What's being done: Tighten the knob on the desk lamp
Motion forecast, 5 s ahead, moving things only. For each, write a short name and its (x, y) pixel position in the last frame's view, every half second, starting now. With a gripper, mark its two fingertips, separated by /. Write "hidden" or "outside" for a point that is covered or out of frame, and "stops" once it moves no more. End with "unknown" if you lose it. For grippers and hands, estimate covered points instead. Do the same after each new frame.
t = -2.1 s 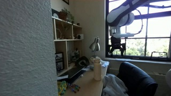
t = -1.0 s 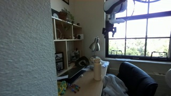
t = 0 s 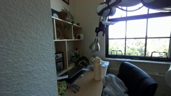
gripper: (103, 36)/(97, 36) (101, 36)/(96, 36) (99, 38)/(96, 38) (98, 38)/(98, 38) (99, 37)/(96, 37) (101, 36)/(95, 36) (101, 36)/(95, 36) (101, 37)/(96, 37) (100, 37)/(98, 37) stops

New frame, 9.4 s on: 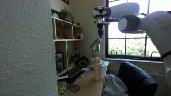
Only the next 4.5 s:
gripper: (101, 38)/(101, 38) (100, 38)/(101, 38) (100, 38)/(100, 39) (99, 38)/(100, 39) (98, 39)/(99, 39) (98, 39)/(99, 39) (97, 39)/(101, 39) (97, 36)/(100, 36) (98, 30)/(98, 30) (99, 28)/(96, 28)

